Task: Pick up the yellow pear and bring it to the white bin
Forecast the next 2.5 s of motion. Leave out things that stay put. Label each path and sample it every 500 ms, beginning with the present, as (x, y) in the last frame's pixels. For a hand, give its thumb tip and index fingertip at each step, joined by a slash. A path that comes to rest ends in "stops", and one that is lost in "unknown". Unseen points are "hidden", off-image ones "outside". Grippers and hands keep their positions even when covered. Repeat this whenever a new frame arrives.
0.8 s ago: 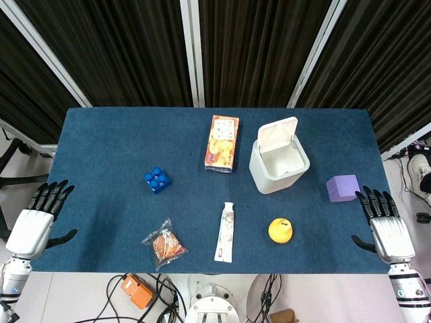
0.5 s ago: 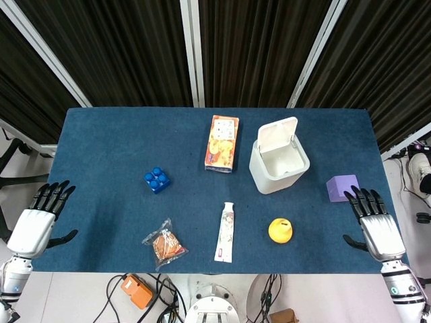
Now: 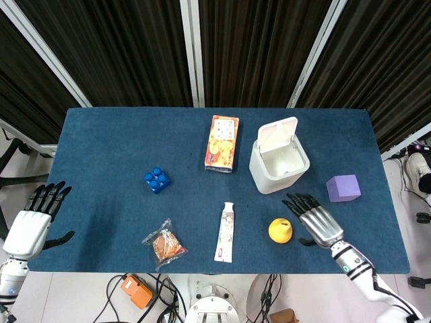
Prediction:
yellow pear: (280, 230) (281, 226) (298, 191) (290, 160) (280, 160) (273, 166)
right robot hand: (299, 240)/(283, 201) (288, 238)/(277, 208) (299, 207)/(294, 176) (291, 174)/(289, 144) (310, 188)/(310, 151) (333, 209)/(335, 163)

